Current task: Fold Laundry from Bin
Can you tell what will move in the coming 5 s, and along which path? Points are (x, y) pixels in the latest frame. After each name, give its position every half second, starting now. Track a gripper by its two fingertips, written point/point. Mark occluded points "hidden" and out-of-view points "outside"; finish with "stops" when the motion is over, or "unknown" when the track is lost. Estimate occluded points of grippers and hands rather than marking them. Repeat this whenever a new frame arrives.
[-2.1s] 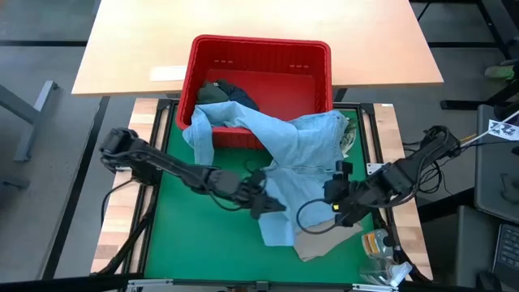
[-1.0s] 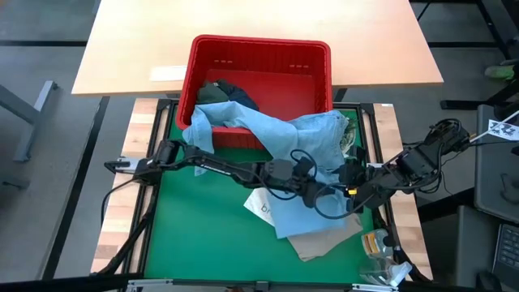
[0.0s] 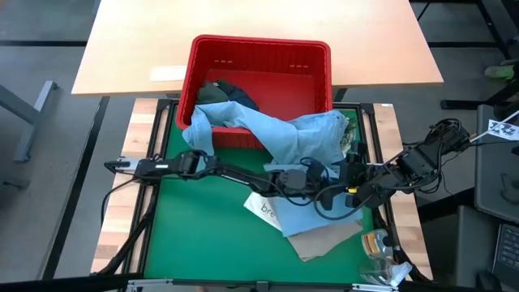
robot's left gripper: (347, 188)/(347, 188) (343, 183)/(343, 183) (342, 183)/(345, 187) (345, 177)/(348, 185) (334, 177)/(337, 186) (305, 189)/(307, 198) (287, 194)/(290, 202) (292, 195)/(294, 203) (296, 182)/(298, 191) (281, 172)/(284, 180) (292, 186)/(295, 194)
robot's right gripper: (330, 179)/(332, 167) (330, 180)/(331, 167) (330, 180)/(331, 168) (330, 180)/(331, 168) (334, 180)/(335, 168) (328, 189)/(329, 179) (331, 174)/(335, 165) (335, 175)/(338, 166) (327, 173)/(330, 163) (328, 169)/(332, 161) (326, 176)/(330, 166)

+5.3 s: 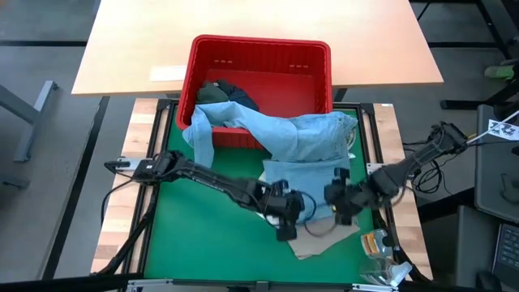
robot's left gripper: (297, 209)/(298, 218) (301, 216)/(302, 225) (297, 215)/(298, 225) (290, 218)/(291, 227) (286, 219)/(287, 228) (287, 218)/(288, 227) (296, 217)/(297, 226) (285, 220)/(286, 229) (282, 217)/(283, 226) (278, 215)/(279, 224) (279, 219)/(279, 220)
robot's right gripper: (325, 205)/(325, 194) (323, 211)/(322, 200) (324, 213)/(323, 202) (328, 215)/(328, 204) (330, 219)/(329, 209) (330, 220)/(328, 210) (328, 218)/(327, 208) (326, 219)/(324, 209) (323, 222)/(321, 212) (320, 224)/(318, 214) (324, 226)/(322, 216)

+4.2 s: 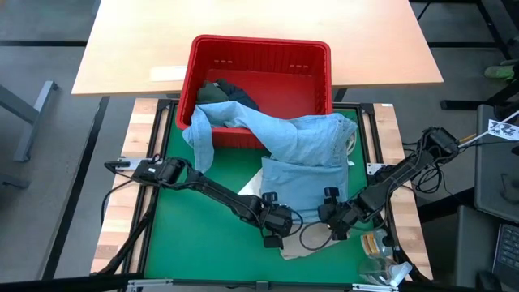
light blue jeans: (288, 158) (288, 158) (288, 158) (288, 158) (288, 158) (288, 158) (288, 158) (288, 158) (288, 158) (288, 163) (289, 170)
robot's left gripper: (280, 217)/(281, 225) (279, 215)/(279, 222) (279, 221)/(279, 222) (279, 221)/(279, 222) (279, 221)/(279, 222) (279, 221)/(279, 222) (279, 221)/(279, 222) (279, 221)/(279, 222) (282, 222)/(282, 223) (286, 224)/(286, 225) (282, 249)/(282, 250)
robot's right gripper: (321, 223)/(320, 213) (321, 225)/(319, 215) (328, 222)/(326, 212) (327, 221)/(325, 211) (327, 218)/(326, 213) (328, 219)/(327, 215) (330, 223)/(328, 213) (329, 217)/(328, 214) (332, 214)/(332, 214) (333, 212)/(333, 211) (342, 240)/(342, 239)

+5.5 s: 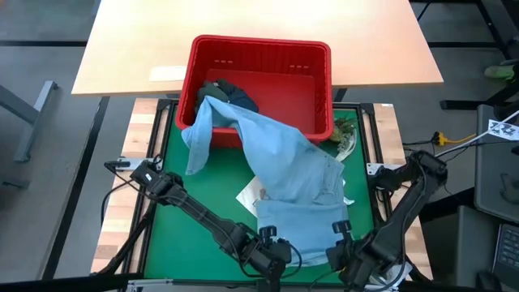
robot's left gripper: (281, 267)/(281, 267) (279, 269)/(279, 272) (279, 267)/(279, 275) (258, 241)/(258, 249) (224, 182)/(227, 189) (188, 149)/(193, 153) (185, 156)/(190, 160) (186, 158)/(191, 162) (189, 155)/(194, 158) (200, 154)/(204, 158) (194, 159)/(194, 160)
robot's right gripper: (341, 256)/(341, 255) (341, 257)/(340, 255) (343, 261)/(340, 251) (336, 248)/(332, 238) (318, 228)/(314, 219) (315, 223)/(312, 214) (315, 224)/(311, 214) (313, 225)/(310, 215) (313, 225)/(309, 215) (313, 225)/(309, 215) (307, 212)/(304, 203)

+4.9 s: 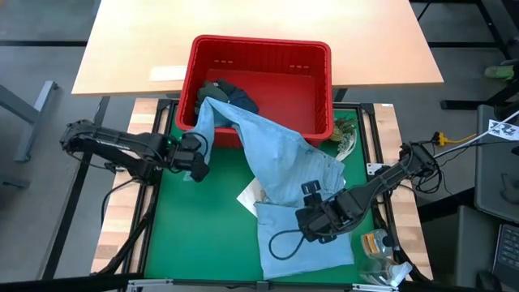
light blue jeans: (287, 189) (288, 194) (289, 201) (294, 204) (288, 206) (283, 208) (281, 209) (279, 210) (280, 210) (287, 209) (294, 208)
beige printed tote bag: (295, 207) (298, 207) (302, 208) (310, 207) stops
robot's left gripper: (197, 158)/(197, 158) (180, 183)/(180, 183) (171, 197)/(171, 197) (157, 217)/(157, 217) (149, 222)/(149, 222) (151, 222)/(151, 222) (145, 219)/(145, 219) (121, 222)/(121, 222) (123, 224)/(123, 224) (174, 217)/(174, 217) (201, 211)/(201, 211)
robot's right gripper: (308, 216)/(305, 206) (306, 196)/(306, 188) (319, 197)/(320, 189) (331, 197)/(331, 189) (331, 196)/(331, 188) (316, 190)/(315, 181) (287, 190)/(286, 182) (295, 195)/(294, 187) (293, 196)/(291, 188) (267, 197)/(266, 188) (265, 227)/(261, 218)

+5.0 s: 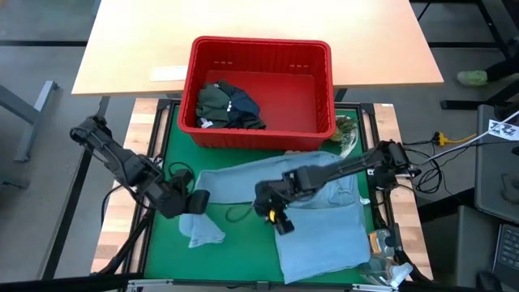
robot's left gripper: (201, 211)/(201, 211) (218, 200)/(218, 200) (220, 196)/(220, 196) (221, 196)/(221, 196) (221, 196)/(221, 196) (222, 197)/(222, 197) (220, 196)/(221, 197) (205, 189)/(208, 195) (193, 177)/(196, 183) (184, 183)/(188, 188) (194, 196)/(198, 201)
robot's right gripper: (265, 227)/(261, 218) (263, 248)/(258, 239) (252, 235)/(251, 224) (248, 233)/(248, 222) (246, 227)/(247, 217) (242, 221)/(244, 211) (241, 216)/(241, 215) (248, 202)/(248, 202) (249, 178)/(249, 178) (257, 171)/(257, 170) (256, 172)/(256, 172)

